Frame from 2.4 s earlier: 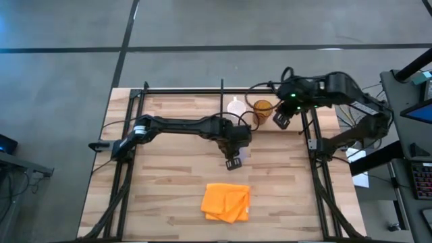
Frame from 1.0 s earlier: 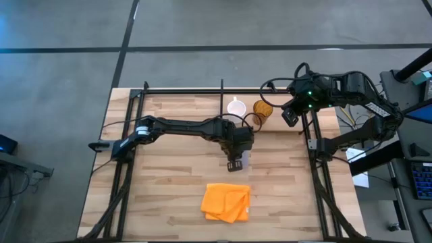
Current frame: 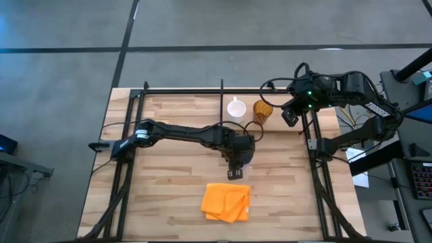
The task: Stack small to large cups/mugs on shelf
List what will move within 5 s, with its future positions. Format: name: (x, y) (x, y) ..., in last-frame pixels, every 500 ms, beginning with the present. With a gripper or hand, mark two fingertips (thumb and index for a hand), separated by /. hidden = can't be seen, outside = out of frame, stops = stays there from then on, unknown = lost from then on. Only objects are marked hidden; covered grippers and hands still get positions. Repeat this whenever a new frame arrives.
robot's left gripper: (241, 163)/(241, 166) (247, 157)/(247, 160) (222, 127)/(222, 131) (194, 102)/(195, 106) stops
robot's right gripper: (282, 108)/(283, 106) (279, 117)/(281, 115) (248, 146)/(249, 144) (240, 162)/(241, 160) (241, 166)/(243, 164) (243, 165)/(243, 164) (269, 141)/(269, 141) (286, 114)/(286, 114) (293, 111)/(293, 111) (291, 116)/(291, 116) (289, 112)/(289, 112)

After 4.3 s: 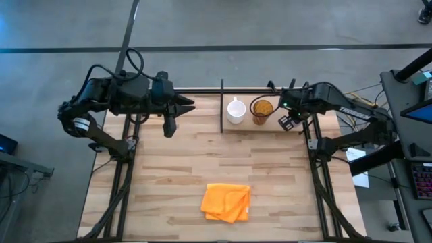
robot's left gripper: (195, 103)/(195, 107) (195, 103)/(195, 107) (195, 103)/(195, 107) (195, 103)/(195, 107) (195, 103)/(195, 107) (195, 103)/(195, 107) (195, 103)/(195, 107) (195, 103)/(195, 107) (195, 103)/(195, 107) (184, 96)/(185, 98) (175, 93)/(175, 94)
robot's right gripper: (294, 116)/(294, 116) (288, 114)/(288, 114) (288, 112)/(288, 112) (287, 112)/(287, 112) (285, 114)/(285, 114) (284, 114)/(284, 114) (284, 113)/(284, 113) (283, 113)/(285, 112) (283, 109)/(284, 108) (288, 93)/(288, 93) (289, 99)/(289, 99)

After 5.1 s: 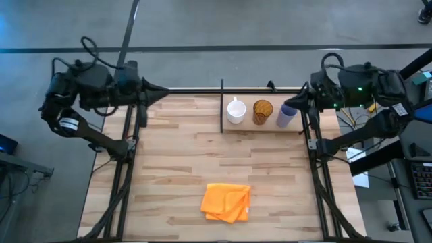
robot's left gripper: (171, 92)/(171, 92) (151, 90)/(151, 90) (150, 102)/(150, 102) (144, 117)/(144, 117) (135, 119)/(135, 119) (129, 115)/(129, 115) (127, 112)/(127, 112) (128, 112)/(128, 112) (128, 112)/(128, 112) (141, 123)/(141, 123) (138, 129)/(138, 129)
robot's right gripper: (285, 103)/(285, 103) (279, 107)/(279, 107) (278, 103)/(278, 103) (275, 105)/(275, 105) (275, 110)/(275, 110) (266, 104)/(266, 104) (262, 101)/(262, 101) (247, 94)/(247, 94) (250, 102)/(250, 102) (271, 118)/(271, 118) (272, 129)/(272, 129)

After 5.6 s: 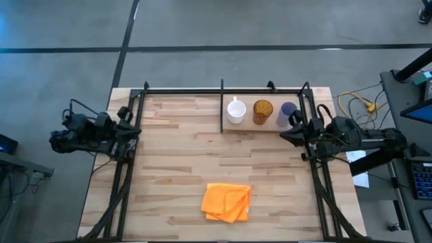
robot's left gripper: (146, 133)/(146, 133) (153, 137)/(153, 137) (163, 141)/(163, 141) (168, 142)/(168, 142) (170, 146)/(170, 146) stops
robot's right gripper: (279, 134)/(279, 134) (284, 136)/(284, 136) (280, 142)/(280, 142) (278, 143)/(278, 143) (275, 147)/(275, 147) stops

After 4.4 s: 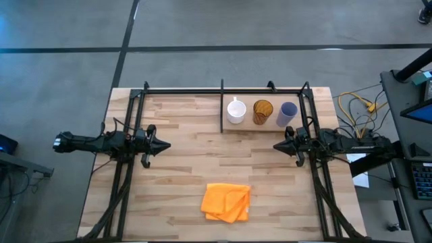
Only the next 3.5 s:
human hand: outside (428, 237)/(426, 227) (427, 235)/(424, 225) (425, 234)/(423, 224) (425, 234)/(422, 224) (424, 234)/(422, 225) (422, 234)/(420, 224) (420, 234)/(418, 222)

